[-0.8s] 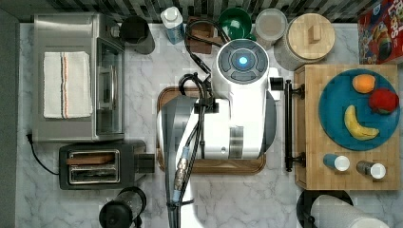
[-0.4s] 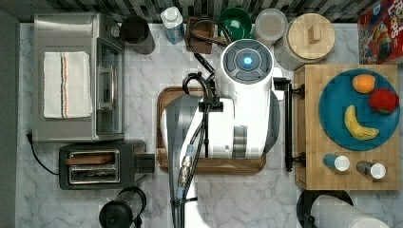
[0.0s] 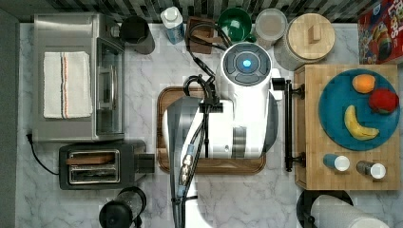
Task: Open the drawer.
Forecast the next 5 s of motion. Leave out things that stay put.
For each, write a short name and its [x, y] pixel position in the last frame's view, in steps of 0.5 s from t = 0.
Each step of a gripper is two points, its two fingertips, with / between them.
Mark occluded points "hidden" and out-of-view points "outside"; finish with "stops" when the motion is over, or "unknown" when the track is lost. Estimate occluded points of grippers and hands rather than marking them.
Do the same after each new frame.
gripper: [244, 113]/[220, 92] [256, 117]/[226, 110] [282, 111]/[252, 112] [301, 109]/[270, 112] [308, 108]/[278, 110] [308, 111]/[279, 112] [310, 113]/[282, 113] [310, 113]/[282, 112] [300, 111]/[272, 110] [293, 109]/[267, 109] [294, 112]/[268, 111]

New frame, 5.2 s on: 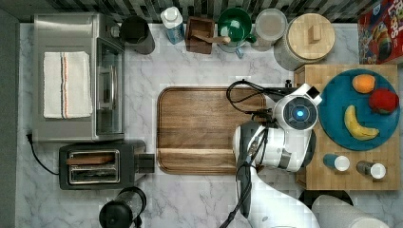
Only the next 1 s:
gripper: [294, 113]/[268, 112] [294, 123]/[268, 120] [291, 126]/[266, 122]

